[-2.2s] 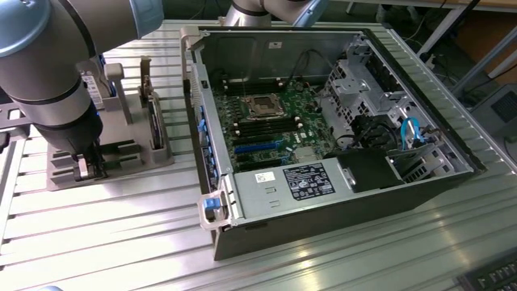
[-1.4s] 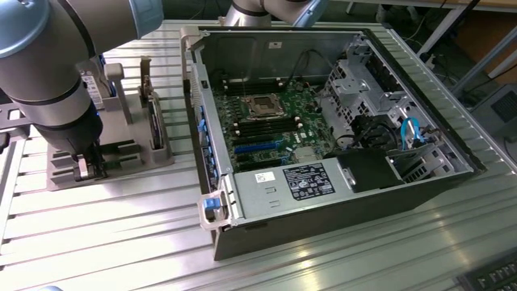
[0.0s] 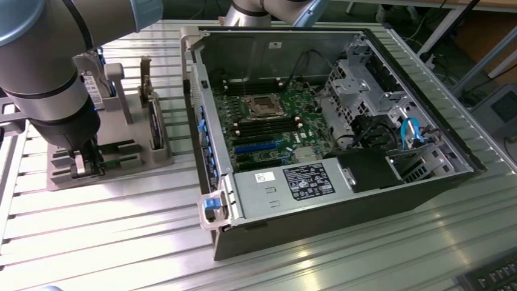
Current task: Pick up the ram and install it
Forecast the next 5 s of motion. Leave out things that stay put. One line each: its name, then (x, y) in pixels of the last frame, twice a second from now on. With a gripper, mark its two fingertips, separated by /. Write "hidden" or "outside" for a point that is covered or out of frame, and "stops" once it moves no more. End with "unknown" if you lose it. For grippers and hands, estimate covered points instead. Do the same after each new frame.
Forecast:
green RAM module: (96, 166) (96, 166) (96, 166) (96, 165) (96, 165) (95, 164) (95, 164) (94, 162) (92, 160) (90, 157) (89, 154)
robot gripper: (96, 174)/(98, 161) (95, 171)/(97, 162) (94, 169)/(96, 163) (94, 168)/(95, 163) (94, 168)/(95, 163) (93, 167)/(94, 163) (92, 166)/(93, 162) (91, 165)/(92, 161) (90, 163)/(90, 159) (88, 160)/(89, 156) (86, 158)/(87, 154)

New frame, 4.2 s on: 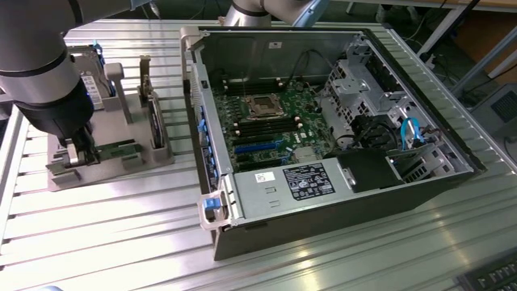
green RAM module: (91, 159) (90, 156) (88, 153) (86, 151) (84, 148) (82, 146) (81, 144) (79, 140) (74, 134) (69, 127) (63, 119)
robot gripper: (89, 162)/(90, 158) (87, 159)/(88, 155) (86, 157)/(87, 153) (84, 154)/(85, 150) (82, 151)/(83, 147) (81, 150)/(82, 145) (80, 147)/(80, 143) (78, 144)/(78, 140) (74, 139)/(75, 134) (69, 131)/(70, 127) (65, 124)/(66, 119)

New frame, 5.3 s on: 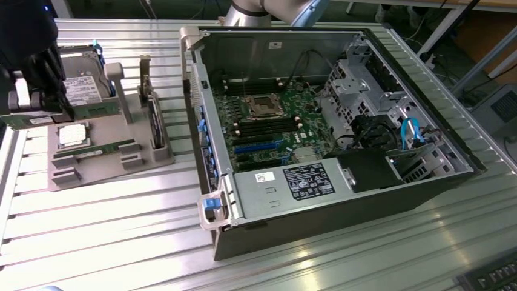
green RAM module: (60, 114) (68, 111) (76, 108) (84, 105) (92, 102) (112, 96) (131, 91) (148, 87) (167, 84) (185, 81) (200, 80)
robot gripper: (62, 120)/(63, 115) (70, 116)/(70, 111) (78, 113)/(78, 108) (85, 109)/(85, 104) (93, 106)/(93, 101) (112, 100)/(112, 96) (131, 95)/(131, 91) (149, 91)/(149, 87) (169, 88)/(169, 84) (187, 85)/(186, 81) (202, 83)/(202, 80)

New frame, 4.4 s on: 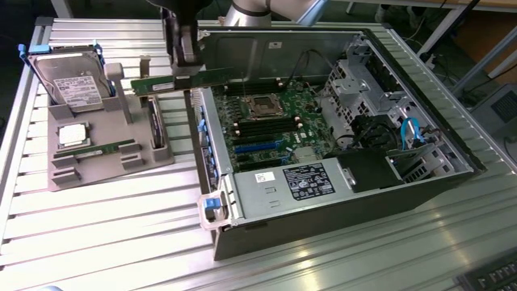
green RAM module: (182, 82) (197, 80) (206, 79) (207, 79) (210, 79) (220, 79) (230, 78) (243, 77) (260, 77) (276, 76) (289, 75)
robot gripper: (183, 86)/(183, 82) (199, 84)/(199, 80) (209, 82)/(208, 79) (209, 82)/(208, 79) (211, 82)/(210, 79) (222, 82)/(221, 79) (232, 81)/(231, 78) (245, 81)/(244, 77) (262, 80)/(261, 77) (279, 79)/(278, 76) (292, 78)/(291, 75)

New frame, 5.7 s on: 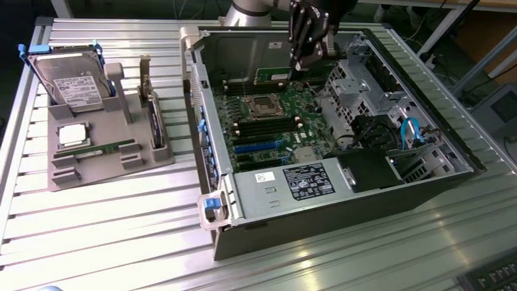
green RAM module: (294, 75) (291, 67) (289, 60) (287, 56) (287, 56) (287, 56) (287, 56) (285, 62) (283, 67) (281, 73) (279, 78)
robot gripper: (296, 78)/(296, 74) (293, 70)/(293, 66) (291, 63)/(290, 60) (288, 59)/(288, 56) (288, 59)/(288, 56) (288, 59)/(288, 56) (288, 59)/(288, 56) (286, 65)/(286, 61) (285, 70)/(284, 67) (283, 76)/(282, 72) (281, 80)/(280, 77)

